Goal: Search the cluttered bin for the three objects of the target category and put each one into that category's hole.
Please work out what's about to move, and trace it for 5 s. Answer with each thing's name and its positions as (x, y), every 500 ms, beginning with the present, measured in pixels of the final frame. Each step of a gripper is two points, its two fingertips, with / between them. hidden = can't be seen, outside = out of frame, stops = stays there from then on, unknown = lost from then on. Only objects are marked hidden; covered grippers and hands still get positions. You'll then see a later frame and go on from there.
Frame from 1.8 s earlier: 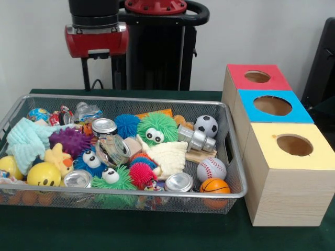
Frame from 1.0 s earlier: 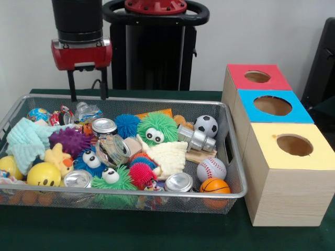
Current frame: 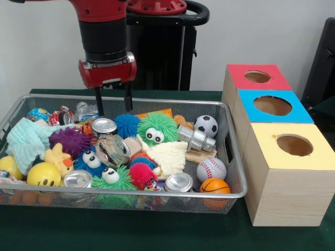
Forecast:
gripper: (125, 111)/(105, 116) (122, 112)/(103, 116) (116, 112)/(96, 116) (116, 112)/(96, 117) (114, 113)/(95, 117) (113, 113)/(94, 117) (101, 115)/(99, 115) (100, 115)/(99, 115) (108, 113)/(89, 117) (103, 116)/(83, 120) (101, 122)/(82, 126)

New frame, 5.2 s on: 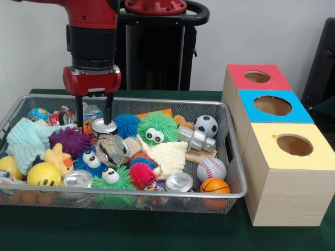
gripper: (104, 124)/(85, 127) (109, 122)/(91, 126) (98, 119)/(80, 122) (94, 117)/(76, 120) (91, 116)/(73, 118) (90, 114)/(72, 117) (87, 116)/(69, 118) (94, 113)/(76, 115) (100, 107)/(81, 109) (97, 106)/(79, 108) (101, 113)/(84, 115)

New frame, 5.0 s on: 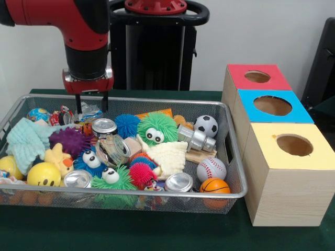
gripper: (100, 111)/(83, 114) (101, 117)/(84, 120) (100, 119)/(83, 122) (105, 121)/(90, 124) (97, 124)/(97, 124) (99, 124)/(99, 124) (97, 118)/(97, 118) (97, 108)/(97, 108) (107, 107)/(90, 109) (105, 106)/(88, 108) (102, 109)/(85, 111)

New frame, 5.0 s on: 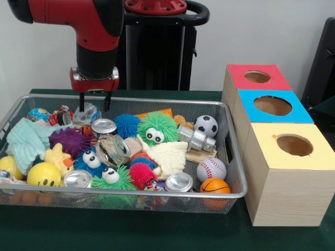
crushed clear plastic bottle: (86, 113) (90, 116) (90, 119) (96, 120) (102, 119) (103, 120) stops
orange striped toy tiger: (87, 131) (85, 129) (83, 127) (82, 126) (82, 125) (82, 122) (84, 122) (84, 121) (82, 123) stops
gripper: (102, 110)/(85, 112) (98, 128)/(81, 130) (93, 133)/(76, 134) (84, 136)/(84, 136) (85, 134)/(85, 134) (85, 129)/(85, 129) (94, 121)/(78, 120) (91, 118)/(74, 117) (90, 114)/(74, 114) (91, 106)/(74, 105) (92, 102)/(75, 100)

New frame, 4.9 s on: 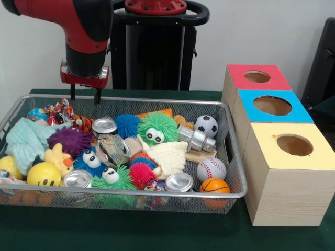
crushed clear plastic bottle: (103, 122) (103, 122) (103, 122) (103, 122) (103, 122) (103, 123) (102, 123) (99, 122) (96, 124) (93, 129) (92, 128)
orange striped toy tiger: (82, 123) (82, 123) (82, 123) (82, 123) (82, 123) (82, 123) (81, 123) (78, 119) stops
crushed dark can with silver top: (104, 129) (104, 129) (104, 129) (104, 129) (104, 129) (104, 129) (104, 129) (104, 130) (107, 131) (116, 132) (117, 133)
gripper: (91, 102)/(75, 100) (97, 104)/(80, 102) (103, 112)/(86, 110) (110, 120)/(94, 118) (125, 119)/(109, 117) (125, 117)/(110, 114) (114, 119)/(99, 116) (102, 123)/(86, 121) (102, 132)/(85, 130) (94, 134)/(94, 134) (93, 134)/(93, 134)

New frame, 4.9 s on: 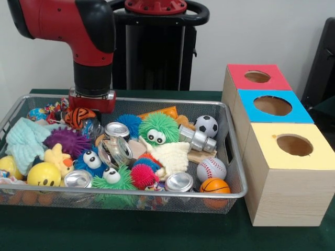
crushed clear plastic bottle: (92, 129) (93, 125) (93, 117) (92, 112) (97, 105) (133, 89) (157, 66) (183, 56) (201, 48) (203, 49) (210, 56)
orange striped toy tiger: (79, 118) (78, 116) (78, 118) (90, 124) (101, 125) stops
gripper: (93, 134)/(93, 134) (95, 134)/(95, 134) (97, 123)/(97, 123) (94, 120)/(94, 120) (96, 116)/(96, 116) (131, 99)/(131, 99) (152, 75)/(152, 75) (175, 63)/(175, 63) (199, 57)/(199, 57) (199, 57)/(199, 57) (204, 63)/(204, 63)

